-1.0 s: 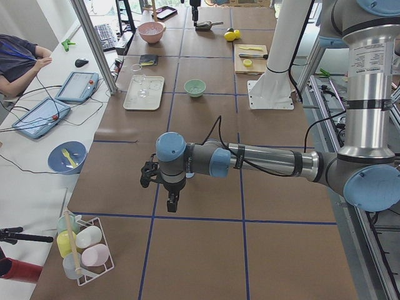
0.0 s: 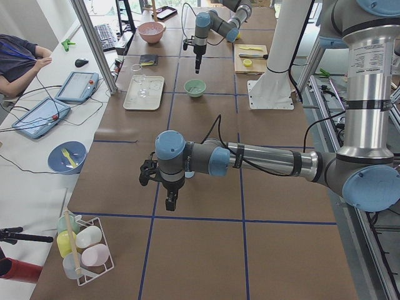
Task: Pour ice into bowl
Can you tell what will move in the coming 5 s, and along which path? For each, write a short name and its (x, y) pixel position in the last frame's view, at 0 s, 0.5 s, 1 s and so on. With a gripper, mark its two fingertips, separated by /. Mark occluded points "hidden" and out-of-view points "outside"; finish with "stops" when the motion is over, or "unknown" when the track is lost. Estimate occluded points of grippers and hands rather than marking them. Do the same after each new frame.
green bowl: (195, 88) (195, 88) (195, 89) (196, 89) (197, 77) (198, 65) (200, 53) (201, 43) stops
robot's right gripper: (196, 74)/(197, 68) (196, 81)/(197, 75) (196, 85)/(197, 79) (196, 85)/(196, 84) (197, 74)/(197, 74) (195, 59)/(195, 59) (194, 47)/(194, 47) (201, 41)/(201, 41) (202, 43)/(202, 43) (202, 44)/(201, 42) (198, 38)/(197, 34)

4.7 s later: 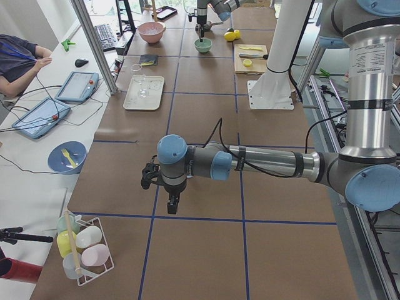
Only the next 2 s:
robot's right gripper: (201, 43)/(200, 40) (196, 35)/(196, 31) (195, 16)/(194, 10) (199, 2)/outside (201, 2)/outside

